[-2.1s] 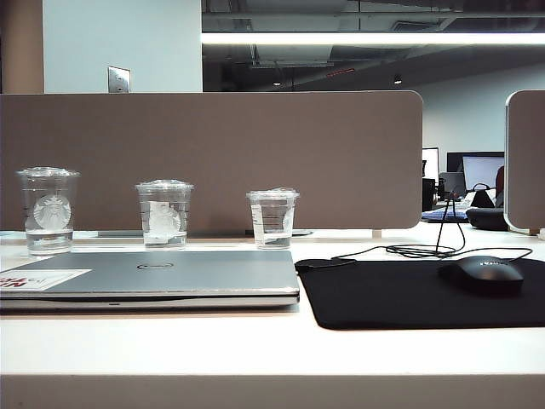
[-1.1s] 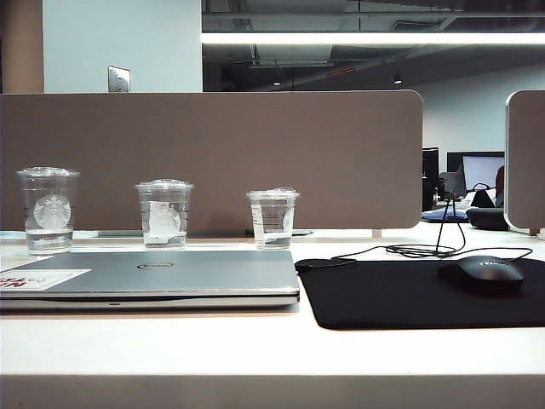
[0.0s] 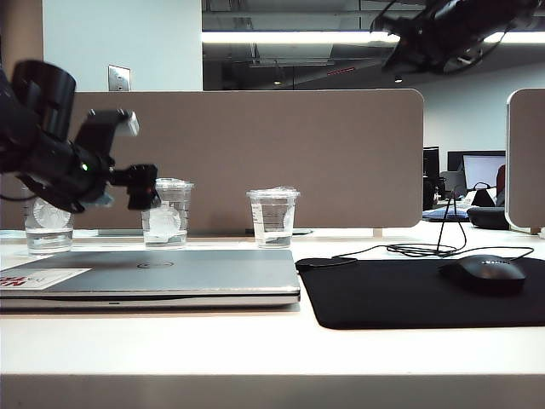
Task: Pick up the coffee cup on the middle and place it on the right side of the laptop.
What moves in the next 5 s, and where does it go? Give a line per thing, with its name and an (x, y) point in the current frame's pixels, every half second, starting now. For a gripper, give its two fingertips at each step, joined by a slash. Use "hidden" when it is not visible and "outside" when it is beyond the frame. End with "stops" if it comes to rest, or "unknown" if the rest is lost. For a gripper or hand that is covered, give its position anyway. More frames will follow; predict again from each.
clear lidded Starbucks cup: (164, 214) (164, 214) (165, 214) (170, 213) (178, 204) (222, 140) (322, 114) (369, 166) (372, 205) (369, 228) (359, 229)
robot's left gripper: (114, 202)/(161, 205) (137, 209)/(181, 213) (150, 212)/(192, 217) (158, 212)/(197, 216) (166, 210)/(203, 211) (214, 109)/(248, 100) (333, 116)/(376, 99) (346, 214)/(401, 209) (349, 217)/(413, 211) (331, 236)/(399, 236) (319, 218)/(389, 217)
robot's right gripper: (384, 77)/(384, 77) (385, 95)/(385, 95) (394, 99)/(394, 99) (397, 102)/(397, 102) (400, 99)/(400, 99) (409, 44)/(409, 44) outside outside outside stops

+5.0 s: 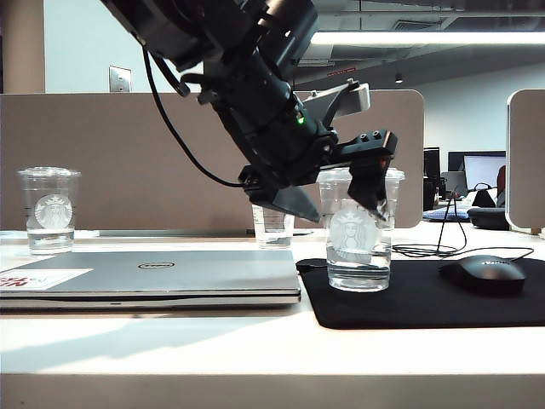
robot's left gripper: (319, 218)/(389, 216) (293, 198)/(367, 193) (280, 2)/outside outside (17, 31)/(21, 29) outside (2, 153)/(6, 152) outside outside outside outside

